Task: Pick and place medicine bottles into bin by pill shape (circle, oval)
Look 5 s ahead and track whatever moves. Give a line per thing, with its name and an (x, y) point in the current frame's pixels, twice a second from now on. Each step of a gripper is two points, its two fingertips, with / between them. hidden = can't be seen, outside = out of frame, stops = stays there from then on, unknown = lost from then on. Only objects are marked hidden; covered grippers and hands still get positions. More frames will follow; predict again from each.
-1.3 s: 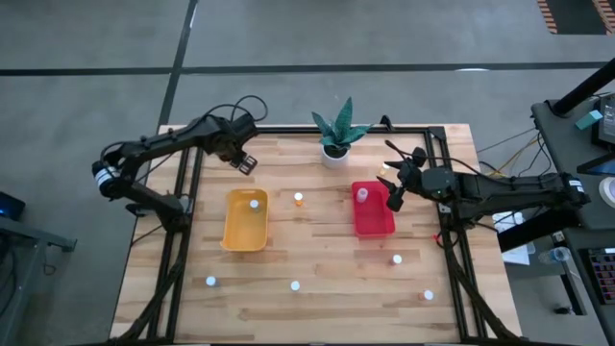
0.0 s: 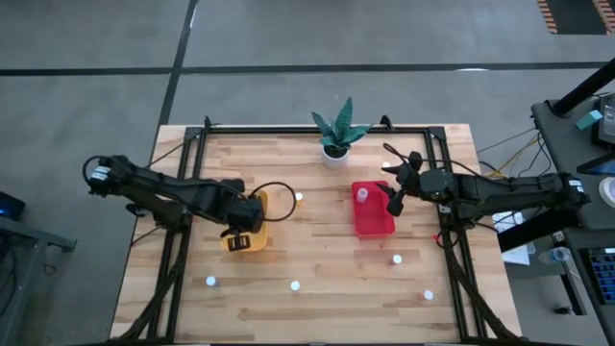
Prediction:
robot's left gripper: (248, 215)/(249, 221) (253, 221)/(253, 227) (254, 226)/(255, 232) (255, 228)/(255, 233) (255, 229)/(255, 234) (255, 228)/(255, 236) (250, 225)/(250, 235) (263, 215)/(263, 226) (281, 198)/(281, 210) (279, 171)/(282, 182) (277, 159)/(281, 170)
robot's right gripper: (375, 183)/(381, 170) (375, 183)/(381, 170) (375, 183)/(381, 170) (375, 183)/(381, 170) (375, 183)/(381, 170) (375, 183)/(381, 170) (375, 183)/(381, 170) (375, 183)/(381, 170) (374, 181)/(381, 170) (368, 189)/(374, 181) (360, 219)/(364, 212)

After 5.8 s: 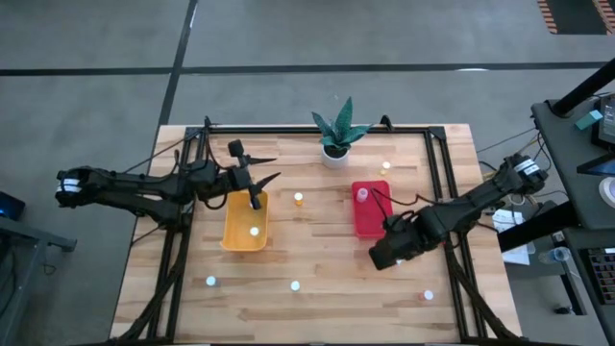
white-capped clear medicine bottle: (396, 260) hidden hidden hidden hidden (380, 190) hidden hidden hidden hidden hidden
robot's right gripper: (387, 262)/(401, 257) (393, 263)/(407, 259) (389, 265)/(402, 261) (392, 263)/(398, 261) (370, 257)/(375, 254) (368, 202)/(374, 199) (380, 195)/(386, 192) (381, 206)/(386, 203) (380, 214)/(384, 210) stops

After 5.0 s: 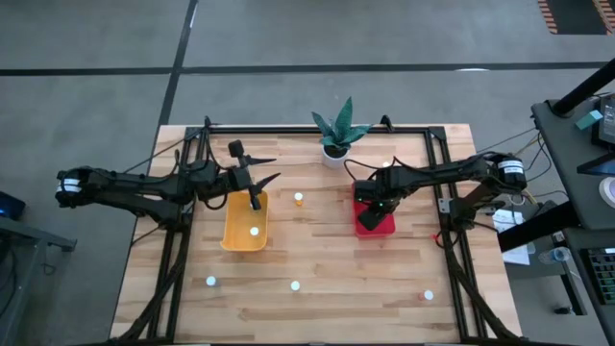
robot's left gripper: (276, 160)/(280, 171) (276, 160)/(280, 171) (276, 160)/(280, 171) (276, 160)/(280, 171) (276, 160)/(280, 171) (278, 169)/(281, 179) (283, 174)/(286, 183) (302, 186)/(306, 194) (301, 193)/(304, 202) (299, 188)/(300, 197) (299, 190)/(300, 199)
robot's right gripper: (377, 215)/(381, 211) (375, 216)/(383, 209) (375, 216)/(384, 207) (379, 213)/(388, 205) (373, 204)/(381, 195) (356, 207)/(358, 195) (369, 205)/(369, 192) (377, 203)/(377, 190) stops

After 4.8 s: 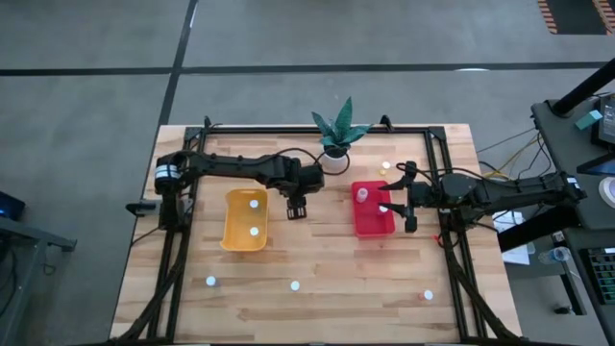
white-capped amber medicine bottle: hidden hidden hidden hidden (289, 200) (262, 202) (238, 207) hidden hidden hidden hidden
robot's left gripper: (299, 189)/(300, 198) (298, 190)/(299, 199) (299, 191)/(300, 200) (299, 193)/(299, 198) (291, 193)/(292, 198) (257, 196)/(259, 202) (233, 200)/(234, 206) (237, 205)/(238, 211) (244, 203)/(245, 208) stops

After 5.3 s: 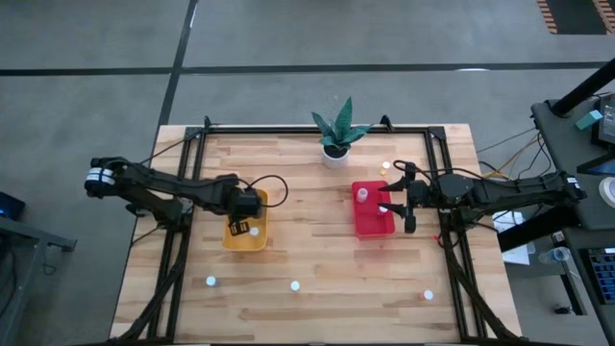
robot's left gripper: (241, 200)/(242, 208) (243, 197)/(245, 205) (260, 193)/(262, 201) (284, 193)/(285, 202) (289, 196)/(290, 205) (289, 194)/(290, 204) (282, 198)/(282, 208) (276, 193)/(276, 204) stops
robot's right gripper: (377, 204)/(377, 191) (377, 204)/(377, 191) (377, 203)/(377, 192) (369, 208)/(370, 196) (353, 228)/(353, 216) (331, 259)/(330, 245) (309, 282)/(308, 268) (299, 289)/(298, 273) (294, 290)/(293, 272) (295, 292)/(294, 275) (292, 293)/(292, 277)

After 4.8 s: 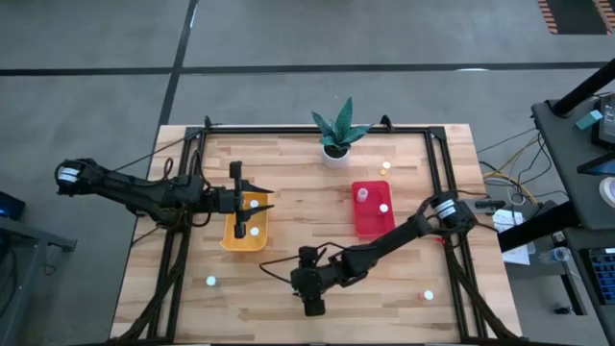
white-capped clear medicine bottle: (295, 286) hidden hidden hidden hidden (352, 219) (366, 206) (368, 202) (367, 206) stops
robot's right gripper: (293, 293)/(292, 277) (293, 291)/(292, 278) (292, 289)/(292, 280) (302, 276)/(302, 267) (319, 253)/(320, 244) (346, 220)/(351, 214) (361, 206)/(366, 201) (363, 202)/(368, 198) (362, 209)/(368, 205) stops

